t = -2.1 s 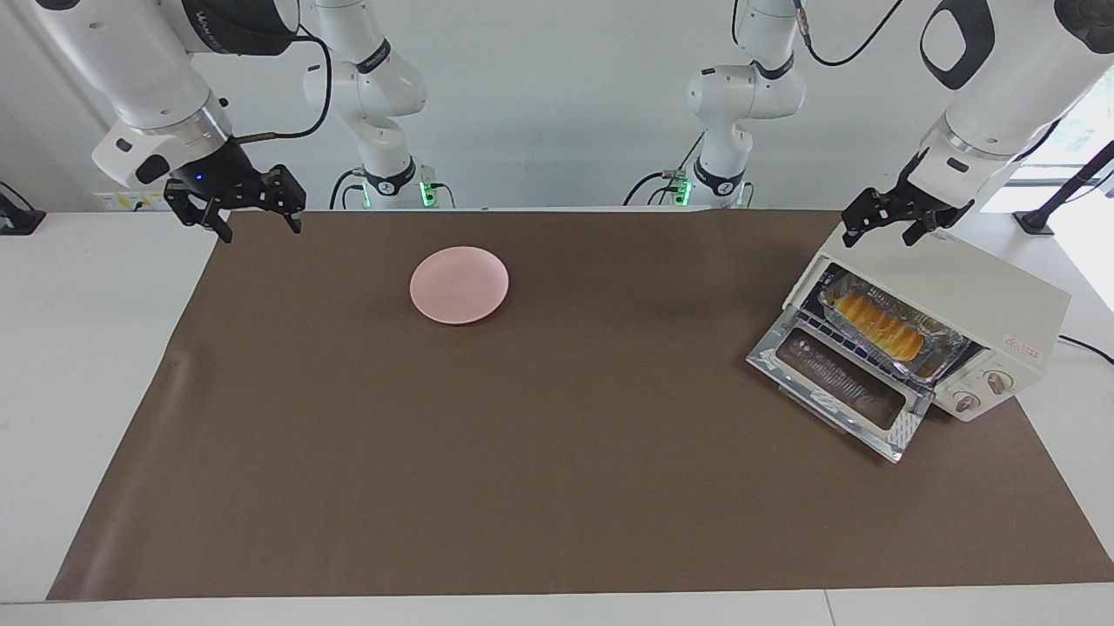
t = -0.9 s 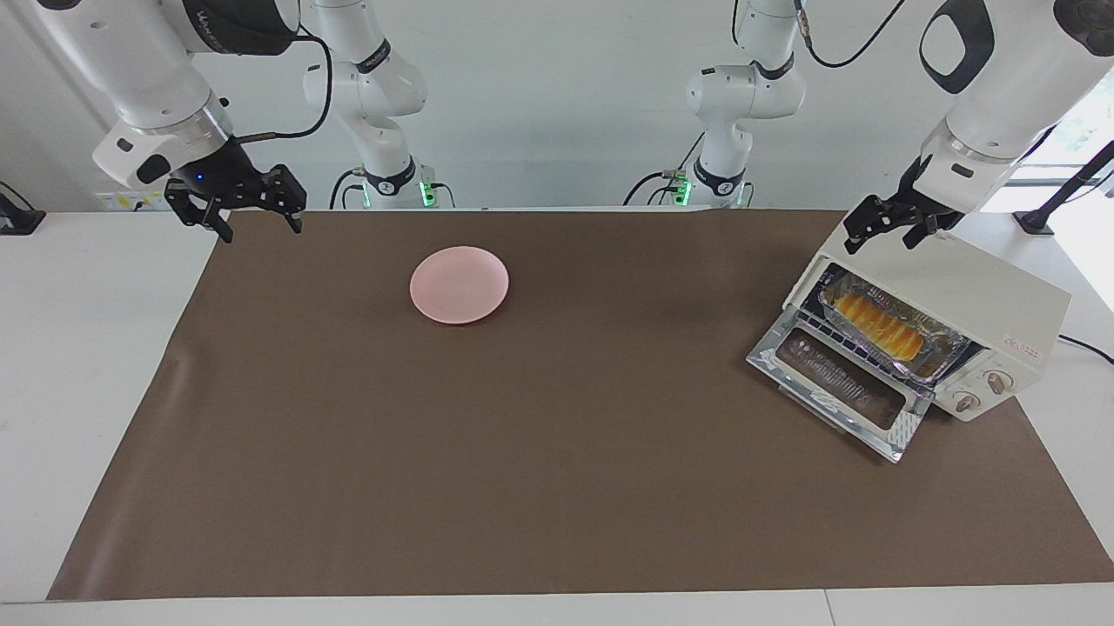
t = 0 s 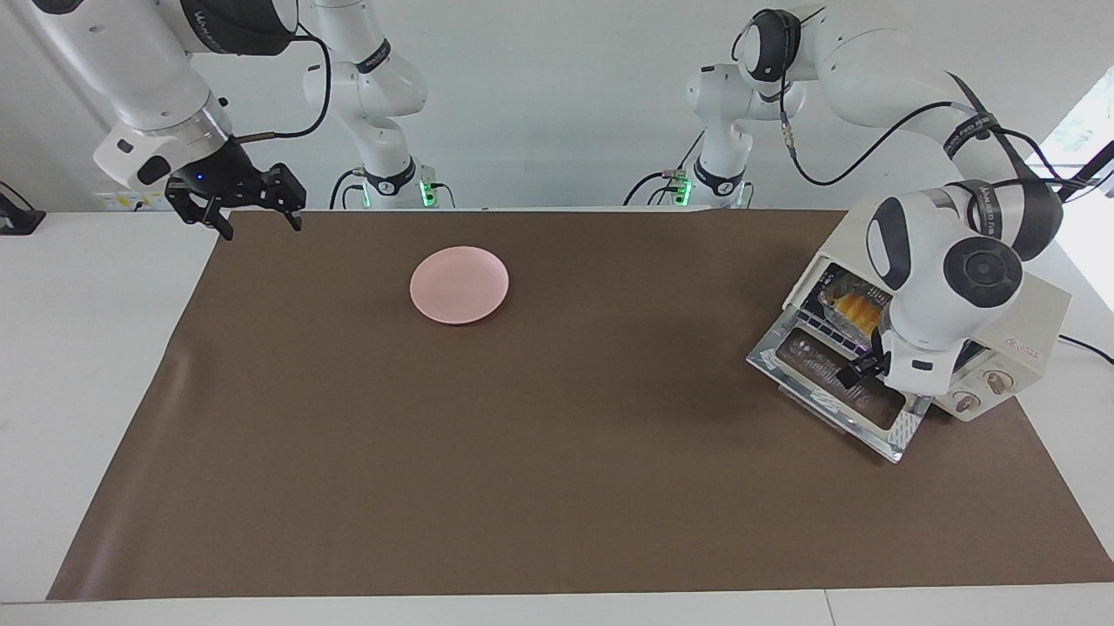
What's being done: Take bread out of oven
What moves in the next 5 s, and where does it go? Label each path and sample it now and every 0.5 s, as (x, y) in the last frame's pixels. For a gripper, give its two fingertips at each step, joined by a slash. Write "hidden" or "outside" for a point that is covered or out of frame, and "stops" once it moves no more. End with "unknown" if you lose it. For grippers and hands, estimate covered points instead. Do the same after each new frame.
ridged yellow bread: (877, 325) (877, 325) (877, 325) (877, 325) (874, 330) (836, 348) (743, 379) (641, 366) (628, 362) stops
foil tray: (884, 327) (884, 327) (884, 327) (884, 327) (882, 330) (847, 347) (754, 378) (653, 365) (638, 360) stops
robot's left gripper: (855, 380)/(901, 352) (840, 381)/(882, 351) (842, 375)/(884, 344) (842, 373)/(878, 344) (846, 364)/(862, 352) (842, 373)/(842, 372) (722, 395)/(723, 395) (599, 370)/(600, 370) (597, 367)/(604, 366) (575, 364)/(620, 360) (732, 342)/(786, 328)
robot's right gripper: (232, 234)/(296, 226) (232, 234)/(296, 226) (232, 234)/(296, 226) (232, 234)/(296, 226) (232, 234)/(296, 226) (232, 234)/(296, 226) (233, 233)/(297, 225) (237, 231)/(300, 223) (248, 236)/(310, 229) (311, 244)/(371, 240) (369, 264)/(426, 261)

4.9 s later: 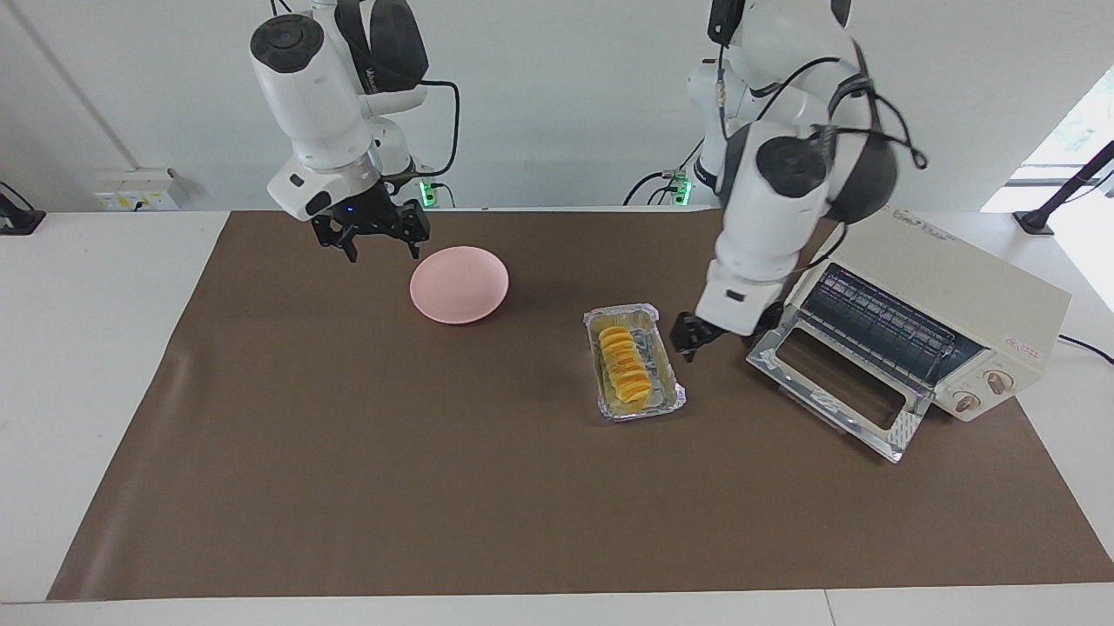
ridged yellow bread: (625, 365) (625, 365) (625, 365) (624, 366) (620, 369) (606, 373) (530, 378) (419, 395) (412, 400) stops
foil tray: (634, 362) (634, 362) (634, 362) (632, 362) (629, 364) (617, 369) (540, 374) (427, 395) (412, 399) stops
robot's left gripper: (692, 358)/(746, 344) (838, 271)/(894, 263) (848, 215)/(903, 209) (843, 209)/(898, 204) (844, 212)/(899, 209) (828, 231)/(883, 228) stops
robot's right gripper: (355, 257)/(413, 254) (468, 299)/(520, 298) (559, 339)/(609, 342) (567, 361)/(612, 362) (585, 365)/(594, 365) (582, 365)/(583, 365) (498, 366)/(499, 366) (385, 391)/(386, 391) (379, 397)/(380, 397) (363, 385)/(393, 387) (369, 379)/(421, 379)

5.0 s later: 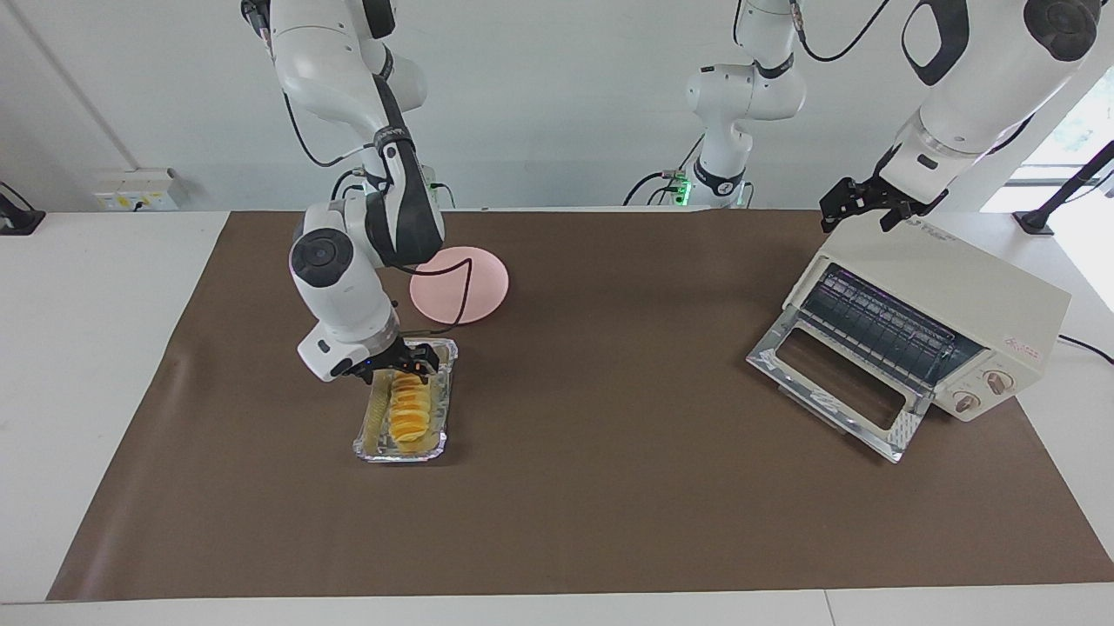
ridged yellow bread: (409, 402) (409, 402) (409, 403) (412, 400) (406, 378) (411, 313) (437, 270) (460, 268) (461, 278) stops
robot's right gripper: (372, 380)/(423, 380) (378, 395)/(427, 396) (397, 400)/(434, 401) (412, 400)/(419, 400) (403, 377)/(408, 377) (410, 303)/(415, 303) (433, 252)/(437, 252) (458, 262)/(461, 262) (461, 281)/(465, 281) (440, 278)/(474, 280) (357, 261)/(410, 257)

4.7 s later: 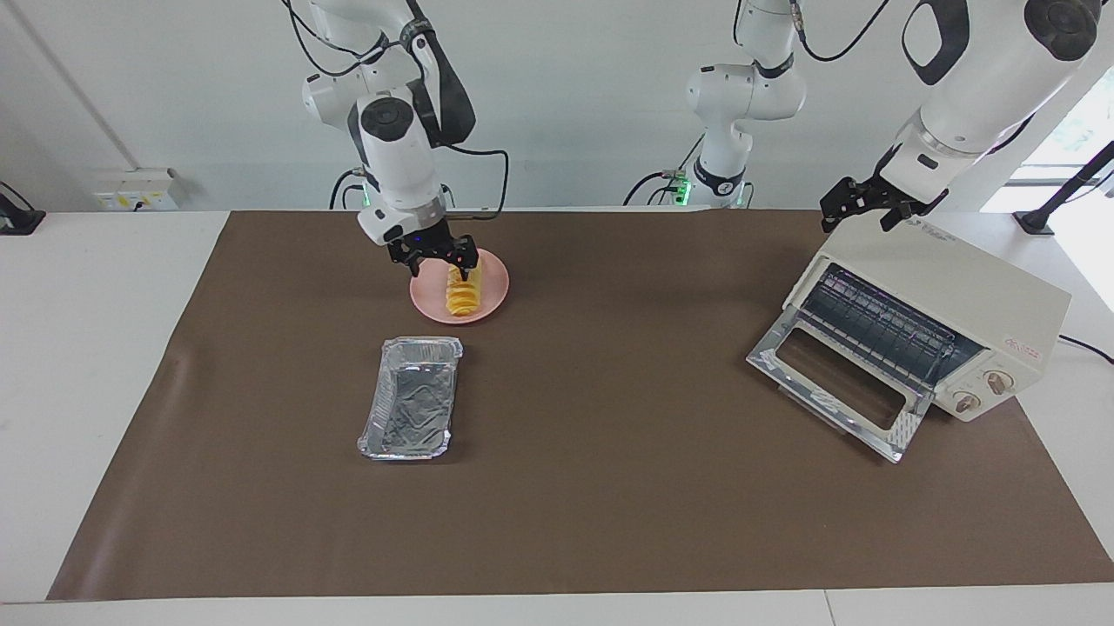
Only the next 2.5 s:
robot's right gripper: (419, 275)/(463, 278) (331, 248)/(387, 240) (269, 205)/(331, 194) (254, 227)/(317, 219) (258, 234)/(320, 227) (249, 227)/(312, 221)

